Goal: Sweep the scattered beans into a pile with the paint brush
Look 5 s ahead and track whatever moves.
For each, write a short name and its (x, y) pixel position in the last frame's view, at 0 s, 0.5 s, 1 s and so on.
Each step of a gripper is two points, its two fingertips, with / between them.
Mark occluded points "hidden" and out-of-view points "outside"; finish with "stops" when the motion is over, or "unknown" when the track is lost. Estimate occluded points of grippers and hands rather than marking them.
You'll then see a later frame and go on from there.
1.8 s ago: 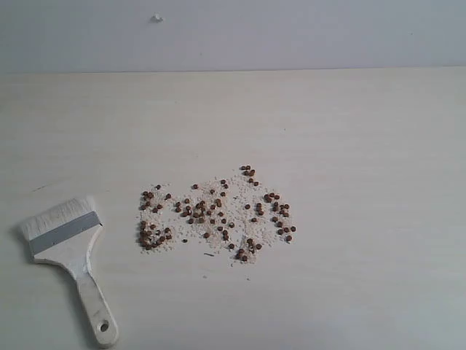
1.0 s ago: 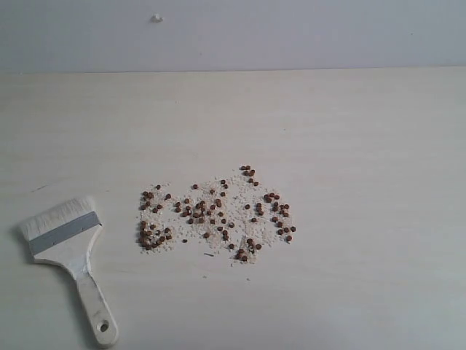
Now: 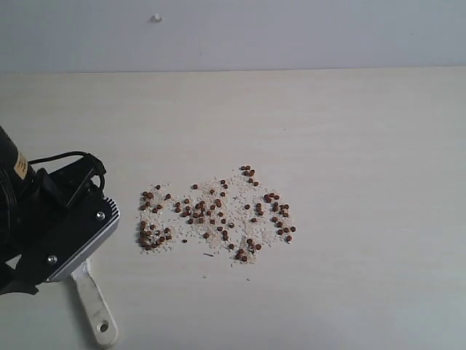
white paint brush: (71, 265) (71, 265) (71, 265) (71, 265) (71, 265) (63, 267) (66, 231) (84, 160) (107, 97) (116, 61) (136, 59)
robot's left gripper: (93, 229)/(32, 285) (105, 255)/(52, 296) (104, 272)/(52, 306) (106, 266)/(63, 294) (101, 274)/(61, 298) (87, 278)/(63, 298) (88, 211)/(73, 237) (101, 145)/(103, 170) (122, 52)/(143, 65) (114, 18)/(138, 26) (137, 26)/(161, 39)
robot's right gripper: outside outside outside outside outside outside outside outside outside outside (462, 15)/outside

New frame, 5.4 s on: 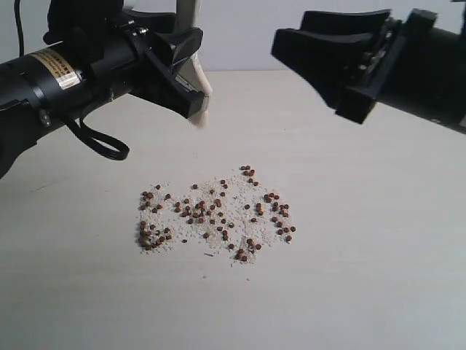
white paint brush: (189, 58) (192, 60) (196, 62) (195, 68) (203, 66) (261, 59) (357, 75) (377, 82) (357, 89) (337, 128) (316, 171)
robot's left gripper: (181, 22)/(205, 39) (189, 25)/(213, 41) (190, 25)/(214, 42) (192, 26)/(215, 42) (192, 22)/(216, 38) (179, 7)/(228, 45) (64, 11)/(64, 11) outside outside outside outside
robot's right gripper: (265, 42)/(292, 23) (182, 10)/outside (170, 11)/outside (172, 3)/outside outside outside (362, 24)/(371, 21) (359, 34)/(368, 30) (356, 46)/(364, 42) (330, 81)/(340, 77) (305, 138)/(315, 134)

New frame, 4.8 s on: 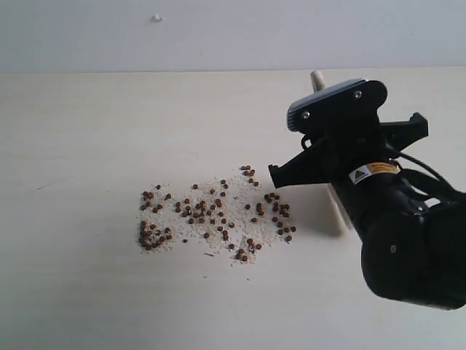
white paint brush: (332, 162) (293, 184) hidden hidden (257, 136) (254, 130) (251, 123) (246, 119) (233, 122) (220, 125) (154, 144)
brown beans and white grains: (216, 215) (216, 215) (209, 216) (204, 216) stops
robot's right gripper: (316, 119)/(325, 116) (274, 147)/(283, 144) (217, 127)/(226, 125) (261, 76)/(270, 72) (231, 105)/(238, 101) (188, 131)/(194, 125) (217, 113)/(223, 106) (213, 98)/(219, 91) (209, 121)/(215, 115) (196, 89)/(203, 84) (164, 95)/(174, 97)

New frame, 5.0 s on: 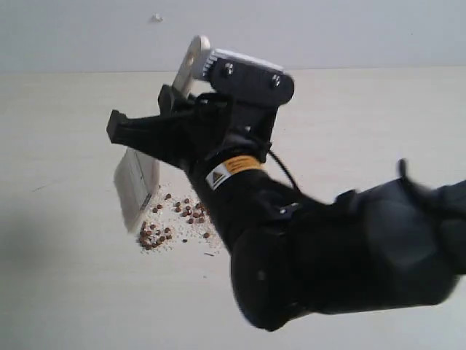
white paint brush: (154, 144) (135, 174) (178, 168) (164, 152) (135, 182) (144, 189) (163, 174) (170, 150) (188, 158) hidden (167, 158)
brown beans and white grains: (202, 219) (202, 219) (208, 219) hidden (209, 219) (212, 219) (218, 219) (220, 219) (221, 219) (226, 219) (226, 219)
robot's right gripper: (164, 95)/(174, 97) (149, 128)/(157, 131) (194, 126)/(203, 128) (168, 112)/(178, 113) (126, 139)/(137, 139) (147, 145)/(157, 144) (167, 129)/(177, 127) (153, 105)/(163, 105) (202, 116)/(210, 119) (223, 106)/(232, 109) (160, 114)/(170, 114)

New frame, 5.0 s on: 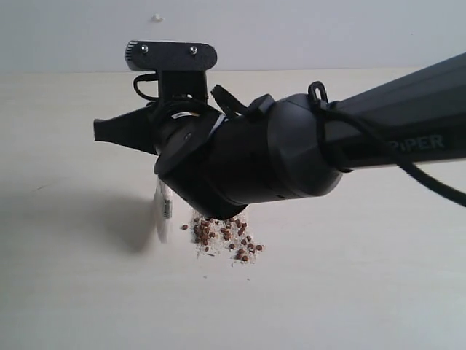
white paint brush: (167, 158) (194, 179) (191, 168) (188, 155) (286, 116) (368, 76) (352, 81) (274, 153) (248, 206) (242, 245) (221, 205)
robot's right gripper: (160, 114)/(170, 114) (188, 138)/(197, 137) (178, 125)/(187, 123) (149, 110)/(159, 104) (251, 81)/(257, 70) (336, 35)/(342, 26) (285, 54)/(286, 47) (243, 121)/(244, 115) (207, 188)/(206, 181) (209, 214)/(208, 207) (191, 177)/(191, 172)

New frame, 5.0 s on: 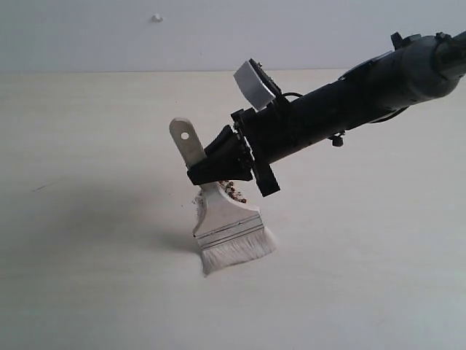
white paint brush: (221, 205) (214, 184) (171, 179) (139, 188) (144, 161) hidden (135, 191) (142, 184) (147, 193) (171, 176) (181, 146)
brown beans and white grains: (228, 214) (226, 206) (226, 206) (226, 206) (226, 206) hidden (226, 206) stops
robot's right gripper: (191, 177)/(191, 172) (186, 157)/(186, 152) (169, 115)/(170, 110) (92, 178)/(97, 171) (106, 140)/(113, 136) (121, 57)/(132, 55) (133, 142)/(144, 140) (144, 131)/(154, 128) (140, 150)/(151, 148) (171, 137)/(180, 134) (162, 107)/(172, 103)

